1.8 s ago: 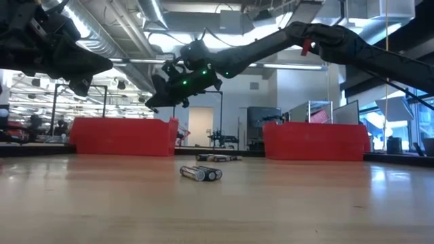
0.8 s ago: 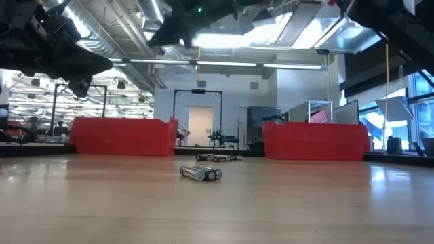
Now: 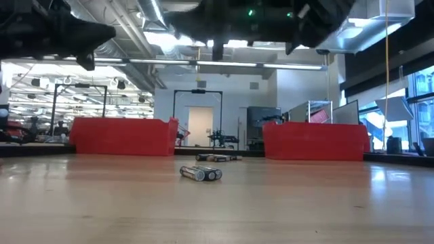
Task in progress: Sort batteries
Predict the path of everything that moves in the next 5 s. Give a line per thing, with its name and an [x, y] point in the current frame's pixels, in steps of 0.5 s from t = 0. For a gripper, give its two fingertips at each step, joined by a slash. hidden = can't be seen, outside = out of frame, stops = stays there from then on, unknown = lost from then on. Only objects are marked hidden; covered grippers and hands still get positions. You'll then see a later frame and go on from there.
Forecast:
silver battery: [167, 22] [172, 16] [176, 11] hidden hidden hidden hidden hidden hidden hidden hidden
robot's left gripper: [115, 33]/[115, 32] [138, 36]/[138, 36] [185, 39]/[180, 26] [188, 20]/[182, 4] [186, 16]/[186, 15] [187, 54]/[188, 53] [174, 83]/[175, 83] [126, 109]/[128, 109] [115, 132]/[116, 132] [115, 134]/[121, 134] [119, 93]/[125, 92]
robot's right gripper: [168, 24]/[168, 25] [171, 11]/[172, 12] [173, 4]/[173, 5] [174, 6]/[174, 7] [173, 7]/[173, 9] [178, 0]/[182, 11] [227, 44]/[231, 47] [241, 57]/[246, 57] [243, 57]/[247, 57] [242, 57]/[247, 57] [252, 54]/[255, 53]

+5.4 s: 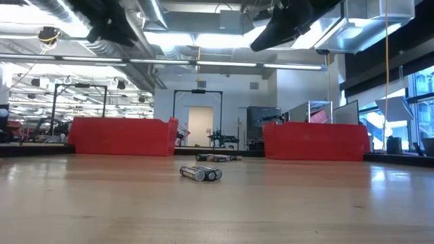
robot's left gripper: [134, 46]/[138, 41] [142, 67]/[143, 63] [130, 86]/[129, 83] [131, 97]/[131, 95] [133, 102]/[132, 100] [133, 102]/[133, 100] [133, 102]/[133, 100] [133, 102]/[133, 100] [131, 101]/[131, 99] [127, 98]/[126, 95] [130, 60]/[129, 56]
robot's right gripper: [252, 49]/[254, 50] [230, 39]/[232, 47] [218, 129]/[211, 132] [225, 140]/[215, 135] [230, 137]/[225, 133] [222, 154]/[219, 150] [225, 160]/[223, 156] [226, 149]/[224, 145] [192, 125]/[185, 128] [195, 154]/[188, 148] [181, 150]/[179, 144]

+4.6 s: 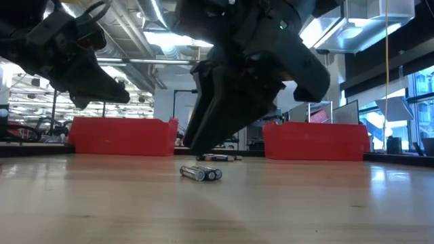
silver battery: [192, 174] [192, 174] [192, 174] [192, 174] [192, 174] [190, 173] [187, 173] [186, 173] [184, 162] [161, 104] [140, 103]
black and copper battery: [203, 174] [203, 174] [203, 174] [203, 174] [203, 174] [203, 174] [205, 174] [210, 173] [220, 171] [225, 171] [221, 171]
silver and black battery: [210, 172] [210, 172] [210, 172] [210, 172] [210, 172] [210, 172] [213, 172] [220, 172] [228, 171] [237, 169] [240, 169]
robot's left gripper: [127, 98]/[126, 95] [131, 47]/[129, 43] [161, 14]/[160, 13] [176, 68]/[163, 55] [195, 108]/[179, 100] [185, 148]/[161, 147] [184, 165]/[161, 168] [174, 170]/[165, 171] [164, 173]/[162, 173] [152, 97]/[152, 97] [132, 94]/[132, 94]
robot's right gripper: [197, 151]/[190, 144] [182, 150]/[182, 145] [257, 103]/[257, 96] [281, 139]/[280, 131] [264, 125]/[266, 126] [258, 124]/[260, 125] [257, 123]/[260, 124] [257, 123]/[260, 124] [258, 124]/[260, 124] [255, 127]/[257, 125] [234, 132]/[236, 129]

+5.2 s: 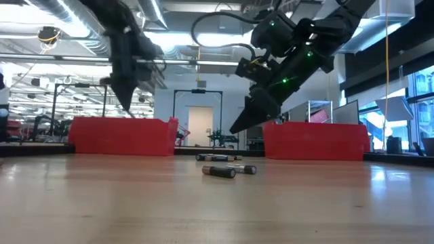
black and copper battery: [219, 171] [208, 173] [181, 176] [145, 180] [126, 183] [141, 181] hidden hidden hidden hidden hidden
robot's left gripper: [126, 109]/[127, 109] [128, 126]/[129, 126] [134, 101]/[138, 101] [142, 44]/[143, 42] [125, 61]/[125, 60] [119, 70]/[119, 69] [125, 74]/[124, 72] [133, 65]/[132, 62] [149, 74]/[149, 72] [164, 77]/[165, 76] [164, 81]/[165, 80]
robot's right gripper: [231, 131]/[232, 129] [231, 132]/[232, 130] [237, 123]/[237, 124] [132, 99]/[137, 104] [100, 170]/[125, 168] [141, 223]/[155, 213] [206, 174]/[207, 172] [231, 111]/[232, 111] [231, 83]/[232, 83] [282, 96]/[282, 96] [290, 133]/[290, 133]

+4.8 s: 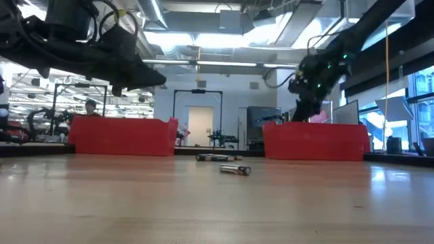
robot's left gripper: [164, 81]/[165, 80] [163, 81]/[164, 80] [163, 80]/[164, 79] [163, 80]/[164, 79] [163, 80]/[164, 79] [164, 80]/[165, 79] [163, 82]/[164, 81] [162, 90]/[163, 89] [163, 85]/[163, 83] [161, 81]/[162, 79] [163, 77]/[163, 74]
robot's right gripper: [290, 124]/[291, 125] [297, 139]/[297, 140] [299, 146]/[299, 146] [302, 143]/[303, 143] [291, 111]/[293, 113] [283, 129]/[281, 129] [271, 129]/[271, 126] [231, 111]/[227, 116] [222, 113]/[222, 117] [253, 120]/[252, 122] [238, 115]/[238, 117]

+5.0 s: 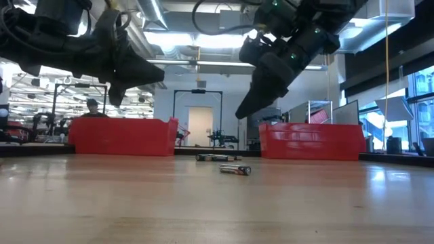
black and copper battery: [223, 159] [223, 159] [223, 159] [223, 159] [233, 159] [280, 95] hidden hidden hidden hidden hidden
robot's left gripper: [163, 77]/[163, 74] [162, 80]/[163, 77] [162, 83]/[163, 81] [162, 83]/[163, 81] [162, 83]/[163, 81] [162, 83]/[163, 81] [159, 94]/[159, 92] [158, 95]/[159, 93] [158, 94]/[158, 92] [159, 88]/[160, 86] [198, 92]/[195, 87]
robot's right gripper: [238, 115]/[238, 117] [218, 124]/[217, 127] [227, 145]/[229, 144] [229, 163]/[229, 163] [239, 159]/[239, 159] [285, 94]/[285, 94] [301, 123]/[302, 123] [297, 139]/[299, 139] [296, 136]/[303, 137] [287, 86]/[292, 86] [264, 89]/[267, 90]

